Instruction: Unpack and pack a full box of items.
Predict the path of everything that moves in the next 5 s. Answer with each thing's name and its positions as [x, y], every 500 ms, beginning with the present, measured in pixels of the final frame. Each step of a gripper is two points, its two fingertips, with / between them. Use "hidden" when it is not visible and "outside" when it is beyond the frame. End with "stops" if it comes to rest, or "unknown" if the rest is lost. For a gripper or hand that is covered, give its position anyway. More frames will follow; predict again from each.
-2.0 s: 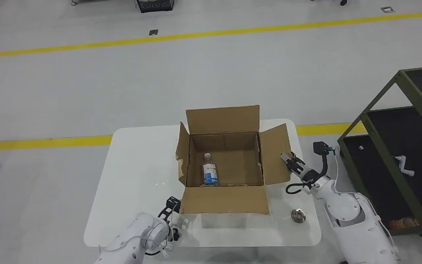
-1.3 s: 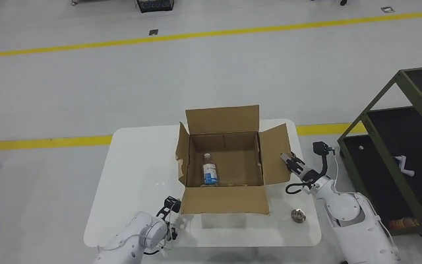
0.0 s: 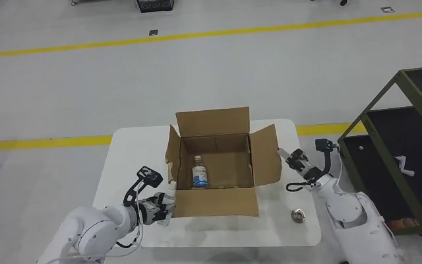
small white spray bottle: [167, 204] [181, 198] [209, 171] [218, 162] [216, 157] [211, 156] [209, 157] [210, 159] hidden hidden hidden
robot's left gripper: [165, 201]/[174, 206] [177, 194]/[186, 200] [210, 167]/[219, 173] [214, 162]/[223, 167] [216, 161]/[225, 167] [203, 151]/[212, 155] [204, 158]/[212, 161] [205, 161]/[214, 163] [204, 164]/[213, 165] [204, 165]/[213, 167] [204, 171]/[213, 172]
robot's right gripper: [277, 151]/[294, 154] [289, 147]/[312, 146] [303, 146]/[303, 146] [303, 148]/[303, 148] [301, 150]/[301, 150] [299, 150]/[299, 150] [299, 151]/[300, 151] [297, 153]/[297, 153] stops

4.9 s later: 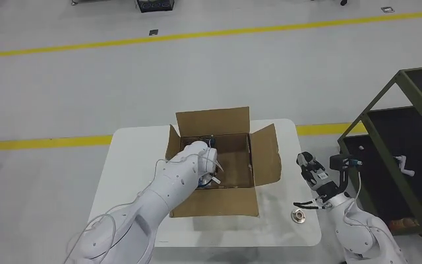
robot's left gripper: [204, 170]/[212, 172] [200, 170]/[215, 173] [197, 159]/[228, 166] [206, 135]/[236, 149] [199, 133]/[229, 151] [184, 138]/[213, 160] [183, 145]/[210, 170] [183, 145]/[210, 170] [182, 152]/[207, 181] stops
robot's right gripper: [297, 154]/[297, 154] [298, 154]/[298, 154] [297, 153]/[298, 153] [304, 153]/[304, 153] [306, 155]/[306, 155] [295, 170]/[295, 170] [294, 170]/[295, 170] [292, 186]/[292, 186] [297, 206]/[297, 206] [296, 205]/[296, 205] [293, 213]/[305, 208]

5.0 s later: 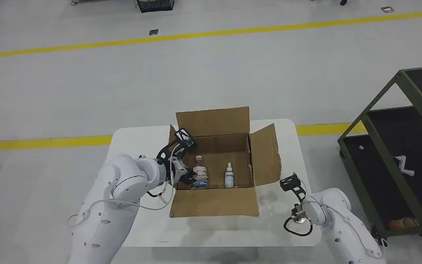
round metal flange: [298, 216] [298, 216] [298, 216] [298, 216] [298, 216] [298, 216] [298, 216] [298, 216] [297, 215] [298, 200] [302, 185]
robot's right gripper: [293, 213]/[305, 208] [293, 217]/[306, 212] [292, 218]/[305, 213] [293, 218]/[305, 214] [292, 218]/[303, 213] [292, 218]/[304, 213] [292, 219]/[304, 215] [292, 219]/[302, 215] [294, 218]/[300, 216] [296, 201]/[302, 199] [300, 185]/[305, 183]

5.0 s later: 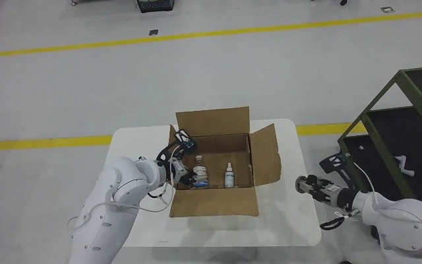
round metal flange: [302, 185] [287, 171] [274, 169] [262, 166] [247, 164] [229, 164] [219, 170] [216, 175] [216, 177] stops
robot's left gripper: [182, 151]/[207, 181] [164, 141]/[193, 167] [148, 139]/[181, 161] [148, 139]/[181, 161] [131, 134]/[168, 149] stops
robot's right gripper: [300, 185]/[305, 183] [285, 172]/[290, 169] [257, 165]/[262, 162] [254, 166]/[259, 163] [244, 165]/[249, 162] [224, 162]/[229, 159] [215, 171]/[220, 168] [211, 177]/[216, 174] [209, 179]/[216, 175] [205, 172]/[216, 166] [207, 137]/[207, 137]

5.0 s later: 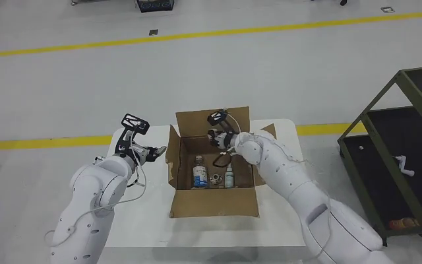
brown cardboard box: [219, 162] [219, 162] [219, 162] [219, 162] [218, 162] [216, 162] [215, 167] [217, 178] [220, 182] stops
clear bottle with blue label: [200, 173] [200, 173] [200, 173] [200, 173] [199, 173] [199, 172] [197, 178] [198, 188] [200, 193] stops
small white spray bottle: [229, 176] [229, 176] [229, 176] [229, 176] [228, 175] [227, 175] [224, 181] [223, 191] [225, 194] stops
round metal flange: [216, 179] [216, 179] [216, 179] [216, 179] [215, 179] [214, 178] [212, 184] [213, 194] [215, 196] stops
robot's left gripper: [130, 134]/[167, 150] [130, 134]/[167, 150] [143, 146]/[176, 161] [145, 152]/[178, 165] [146, 153]/[178, 165] [160, 160]/[171, 164] [166, 162]/[166, 163] [168, 178]/[168, 179] [153, 170]/[179, 185] [126, 149]/[162, 160] [144, 160]/[151, 163]
robot's right gripper: [207, 137]/[207, 137] [232, 134]/[238, 130] [268, 152]/[286, 143] [285, 158]/[299, 159] [266, 156]/[271, 159] [269, 157]/[269, 157] [270, 157]/[270, 157] [270, 167]/[270, 168] [268, 168]/[273, 169] [297, 155]/[310, 158] [291, 157]/[293, 157]

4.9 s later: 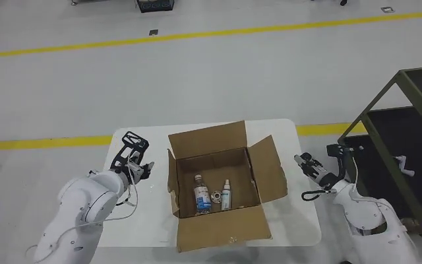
robot's left gripper: [140, 156]/[155, 165] [147, 162]/[148, 162] [152, 172]/[152, 172] [162, 175]/[162, 175] [174, 178]/[174, 178] [186, 175]/[186, 176] [190, 184]/[191, 184] [189, 185]/[189, 185] [188, 184]/[188, 185] [175, 161]/[193, 189] [152, 157]/[175, 186]
robot's right gripper: [293, 157]/[301, 157] [285, 158]/[286, 158] [258, 163]/[258, 163] [239, 173]/[239, 173] [255, 156]/[255, 156] [282, 152]/[282, 152] [278, 154]/[278, 154] [280, 155]/[280, 155] [279, 154]/[280, 154] [278, 139]/[278, 139] [259, 126]/[259, 126]

